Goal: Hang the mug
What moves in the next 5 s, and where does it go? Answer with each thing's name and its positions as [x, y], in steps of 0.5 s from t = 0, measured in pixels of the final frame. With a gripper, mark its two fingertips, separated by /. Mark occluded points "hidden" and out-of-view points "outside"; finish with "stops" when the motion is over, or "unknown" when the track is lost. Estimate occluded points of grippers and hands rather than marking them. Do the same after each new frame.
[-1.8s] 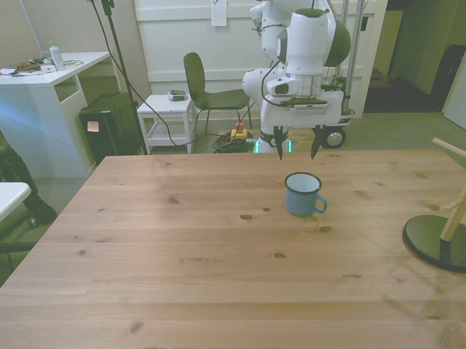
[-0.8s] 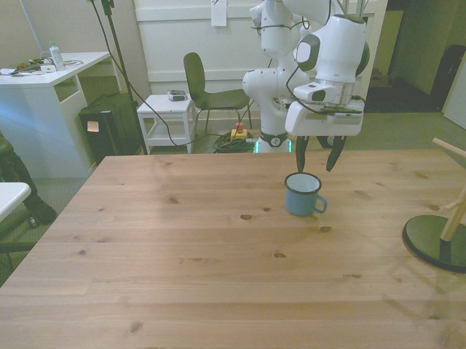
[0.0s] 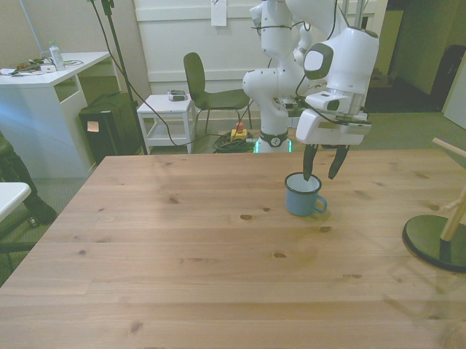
blue enamel mug: [304, 194] [304, 194] [305, 194] [307, 194] [311, 193] [322, 182] [345, 156] [380, 131] [420, 109] [449, 93] [457, 83]
robot gripper: [307, 180]/[331, 179] [309, 185]/[331, 184] [312, 190]/[331, 189] [315, 193]/[329, 192] [319, 192]/[325, 192] [330, 180]/[333, 180] [353, 151]/[356, 151] [387, 122]/[391, 122] [427, 99]/[431, 99] [451, 88]/[454, 88] outside

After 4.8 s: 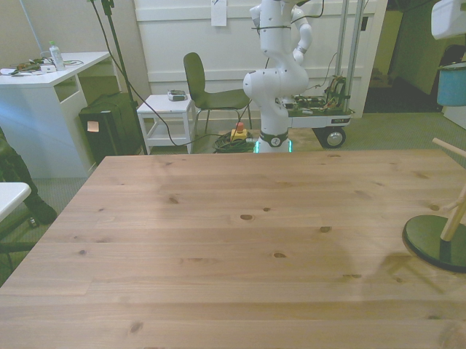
blue enamel mug: [458, 85] [456, 80] [455, 76] [461, 77] [465, 79] [465, 80] hidden hidden [465, 91] [464, 100] [462, 108]

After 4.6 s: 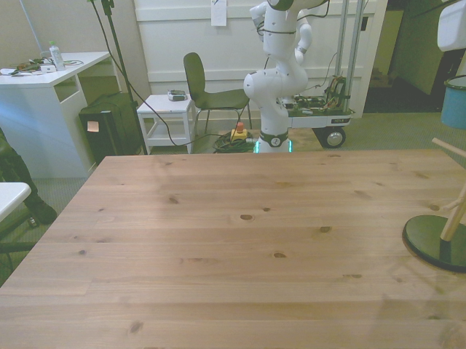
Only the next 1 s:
blue enamel mug: [463, 103] [462, 109] [460, 116]

